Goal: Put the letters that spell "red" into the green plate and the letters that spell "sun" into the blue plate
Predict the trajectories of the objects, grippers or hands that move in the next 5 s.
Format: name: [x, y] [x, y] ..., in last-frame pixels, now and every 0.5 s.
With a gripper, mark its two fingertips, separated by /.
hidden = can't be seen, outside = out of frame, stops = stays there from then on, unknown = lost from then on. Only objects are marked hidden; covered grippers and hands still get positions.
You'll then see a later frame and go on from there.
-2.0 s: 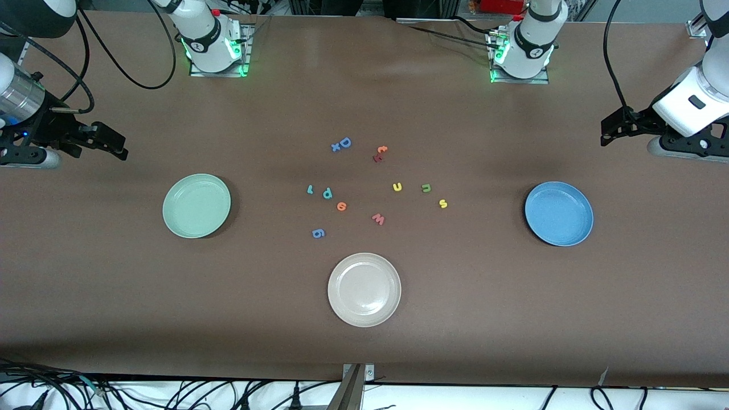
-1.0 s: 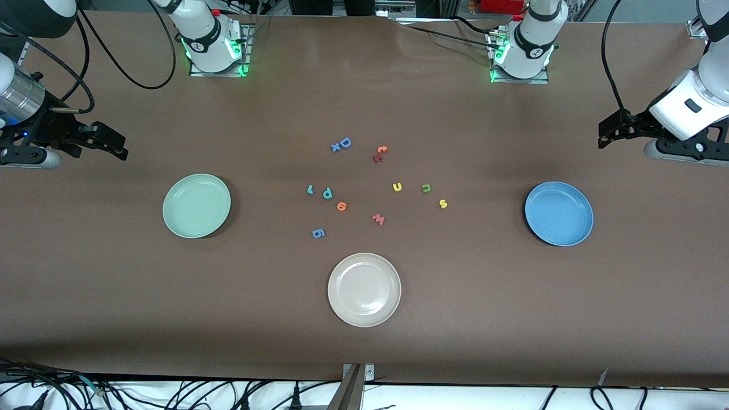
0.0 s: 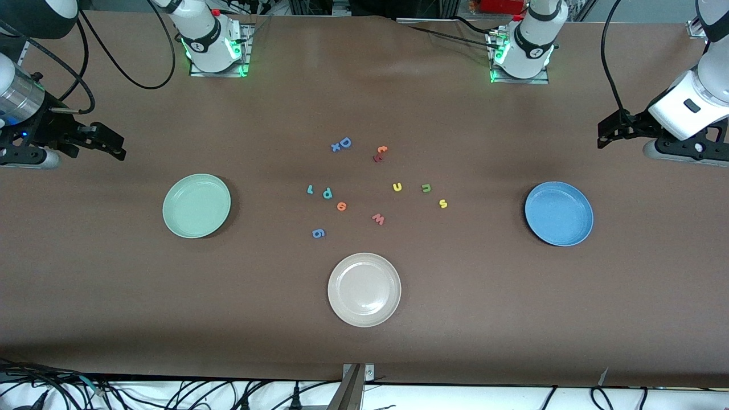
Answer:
robot's right gripper: [79, 154]/[122, 157] [79, 154]/[122, 157] [79, 154]/[122, 157] [79, 154]/[122, 157] [79, 154]/[122, 157] [80, 154]/[123, 157] [80, 154]/[123, 157] [80, 154]/[123, 157] [80, 154]/[123, 157] [124, 139]/[165, 137] [208, 143]/[246, 132]

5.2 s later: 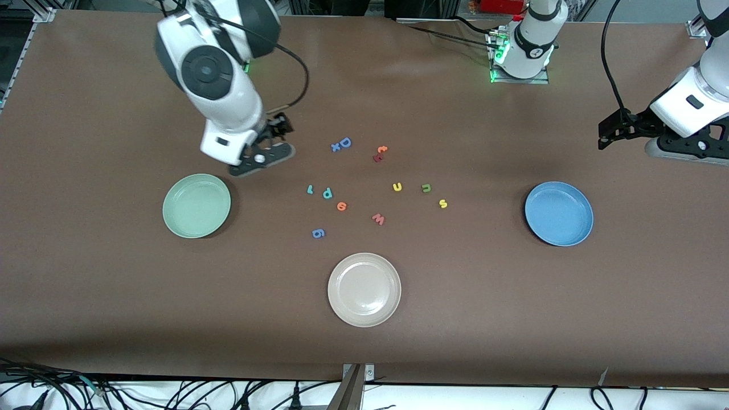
robot's left gripper: [601, 145]/[647, 151] [606, 148]/[652, 154] [605, 154]/[650, 159] [576, 168]/[616, 175] [535, 188]/[569, 191] [477, 189]/[510, 182] [468, 206]/[497, 197] [460, 208]/[490, 199] [460, 205]/[490, 198] [448, 189]/[477, 183] [431, 190]/[456, 182]
robot's right gripper: [242, 151]/[278, 137] [310, 192]/[340, 176] [336, 200]/[357, 186] [338, 205]/[352, 196] [335, 210]/[349, 201] [336, 211]/[349, 202] [339, 210]/[346, 205] [304, 215]/[311, 209] [221, 206]/[230, 199] [178, 198]/[186, 193] [193, 203]/[202, 199]

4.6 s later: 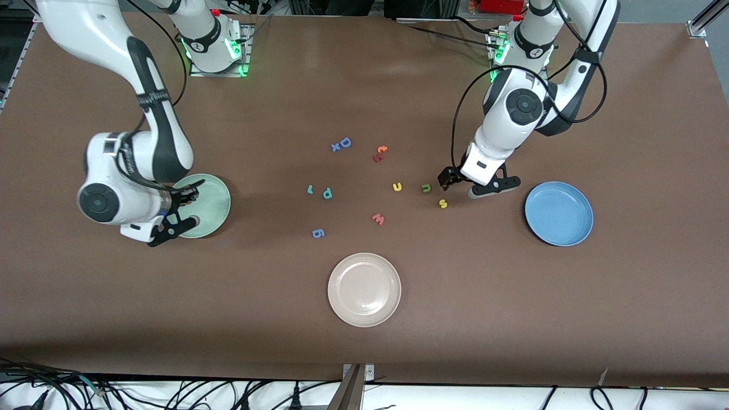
robot's left gripper: [443, 187]/[472, 181] [429, 192]/[453, 183] [431, 204]/[452, 194] [434, 207]/[454, 198] [437, 208]/[450, 202] [443, 209]/[449, 206] [502, 225]/[510, 225] [542, 218]/[550, 219] [543, 205]/[553, 208] [525, 203]/[553, 213] [473, 187]/[503, 191]
robot's right gripper: [183, 203]/[192, 198] [193, 203]/[203, 199] [191, 202]/[221, 196] [248, 186]/[273, 187] [302, 191]/[324, 191] [316, 195]/[336, 194] [317, 193]/[337, 192] [323, 194]/[331, 194] [308, 200]/[317, 200] [221, 208]/[230, 206] [177, 204]/[186, 203]

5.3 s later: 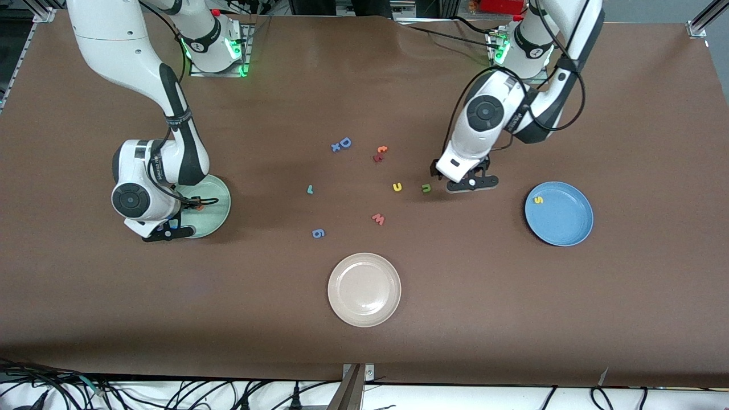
teal letter r: [310, 189] [310, 189] [310, 189] [310, 189] [310, 189] [310, 189] [310, 189] [305, 193] [265, 201] hidden hidden
robot's left gripper: [439, 176]/[469, 172] [421, 173]/[449, 171] [417, 182]/[443, 180] [429, 181]/[452, 197] [432, 180]/[444, 205] [423, 174]/[431, 199] stops
robot's right gripper: [176, 206]/[190, 205] [174, 209]/[205, 206] [222, 194]/[252, 196] [274, 185]/[299, 189] [296, 184]/[313, 188] [299, 184]/[314, 187] [304, 187]/[317, 190] [308, 190]/[311, 190] [266, 197]/[269, 197] [207, 199]/[210, 199] [206, 195]/[209, 196]

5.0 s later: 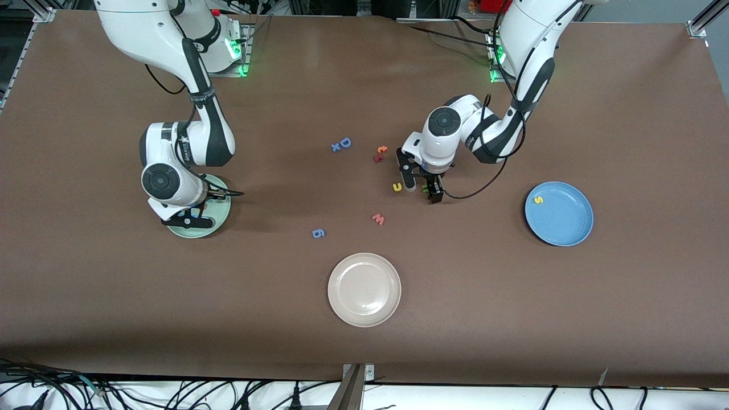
green letter u: [425, 189] [425, 189] [425, 189] hidden hidden hidden hidden hidden [555, 212] stops
robot's left gripper: [424, 175]/[431, 197] [424, 176]/[431, 197] [425, 183]/[427, 192] [427, 185]/[430, 194] [482, 203]/[489, 211] [542, 203]/[551, 210] [555, 205]/[565, 210] [548, 207]/[567, 218] [489, 197]/[510, 220] [463, 192]/[488, 212] [487, 199]/[514, 220]
robot's right gripper: [206, 195]/[210, 196] [200, 197]/[218, 198] [186, 198]/[220, 199] [177, 190]/[217, 190] [124, 173]/[168, 172] [75, 142]/[121, 142] [81, 146]/[126, 145] [91, 148]/[135, 150] [77, 148]/[120, 152] [77, 149]/[120, 153] [72, 146]/[115, 151]

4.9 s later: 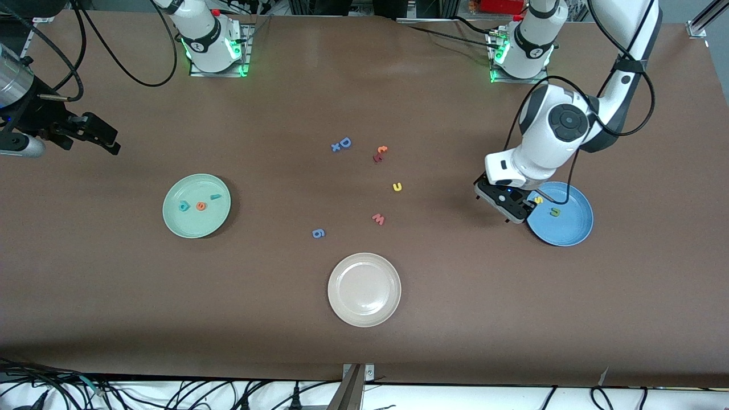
robot's left gripper: [480, 198]/[507, 218] [474, 192]/[500, 205] [425, 173]/[453, 178] [401, 178]/[428, 173] [390, 184]/[413, 175] [389, 185]/[409, 176] [388, 184]/[406, 177] [398, 191]/[409, 187] [400, 191]/[408, 189] [415, 201]/[423, 199] [504, 214]/[513, 215]

